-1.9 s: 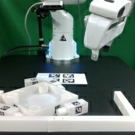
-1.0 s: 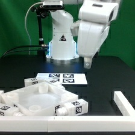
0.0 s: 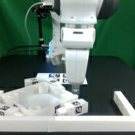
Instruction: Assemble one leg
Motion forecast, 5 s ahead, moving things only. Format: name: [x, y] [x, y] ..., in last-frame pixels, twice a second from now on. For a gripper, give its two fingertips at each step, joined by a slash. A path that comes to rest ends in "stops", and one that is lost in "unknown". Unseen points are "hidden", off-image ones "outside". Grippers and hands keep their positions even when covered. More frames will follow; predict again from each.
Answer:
white square tabletop: [39, 100] [39, 100] [39, 100] [39, 100] [39, 100] [38, 100] [38, 100] [36, 100] [35, 100] [36, 99] [37, 99]
white table leg: [73, 108] [73, 108] [73, 108] [73, 108] [72, 108] [68, 107] [67, 107] [63, 108] [60, 109] stops
gripper: [75, 92]/[75, 82] [75, 98]/[75, 87] [79, 107]/[79, 95] [81, 111]/[81, 99] [81, 111]/[81, 101] [81, 106]/[81, 105] [84, 106]/[84, 106] [70, 106]/[69, 99] [67, 110]/[64, 98] [65, 111]/[61, 99] [69, 113]/[65, 101]

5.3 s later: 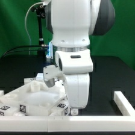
white table leg: [62, 110] [62, 110] [62, 110] [62, 110] [62, 110] [62, 110] [62, 110] [64, 110] [76, 110] [87, 109] [87, 109]
gripper: [73, 113]/[68, 101] [76, 108]/[77, 96] [70, 107]/[70, 97] [59, 101]/[71, 92] [60, 101]/[76, 93] [66, 101]/[85, 95] [66, 103]/[87, 98] [65, 106]/[87, 100] [81, 107]/[102, 101] [92, 104]/[112, 100] [87, 100]/[110, 97]

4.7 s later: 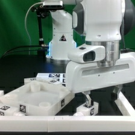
white table leg: [87, 109] [87, 109] [86, 109] [86, 109] [89, 106] [93, 83] [94, 77] [96, 81] [96, 82] [98, 84] [99, 85]
gripper: [92, 105]/[112, 100] [81, 102]/[105, 100] [75, 110]/[99, 107] [78, 114]/[97, 112] [83, 112]/[93, 111] [89, 79]/[98, 78] [89, 80]/[98, 79] [92, 82]/[99, 81] [92, 83]/[100, 83] [89, 84]/[104, 82] [85, 80]/[102, 78]

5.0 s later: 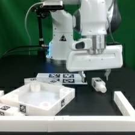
gripper: [85, 80]/[102, 78] [67, 73]/[85, 70] [60, 78]/[76, 74] [48, 82]/[65, 78] [43, 78]/[62, 76] [36, 79]/[57, 76] [20, 80]/[40, 79] [16, 81]/[34, 81] [9, 91]/[26, 93] [11, 92]/[26, 94] [17, 92]/[31, 96]

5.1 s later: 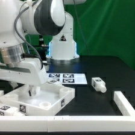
white square tabletop: [38, 99] [41, 100] [49, 99] [78, 95] [85, 95] [90, 95] [110, 93] [95, 95] [89, 101] [90, 105] [88, 104]
gripper: [18, 93]/[30, 95] [24, 94]/[25, 94] [30, 91]/[31, 92] [58, 86]/[59, 86] [61, 90]/[62, 90] [60, 91]/[62, 91] [79, 91]/[81, 91] [64, 93]/[65, 93] [62, 98]/[64, 98] [61, 101]/[63, 101] [55, 100]/[68, 101]

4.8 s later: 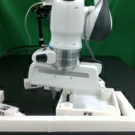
gripper: [61, 100]/[63, 100] [52, 99]/[72, 102] [44, 84]/[65, 86] [45, 87]/[66, 89] [29, 74]/[47, 76] [28, 72]/[44, 75] [10, 71]/[19, 76] [21, 73]/[28, 79] [22, 74]/[30, 80] [27, 78]/[31, 84] [29, 79]/[31, 83]

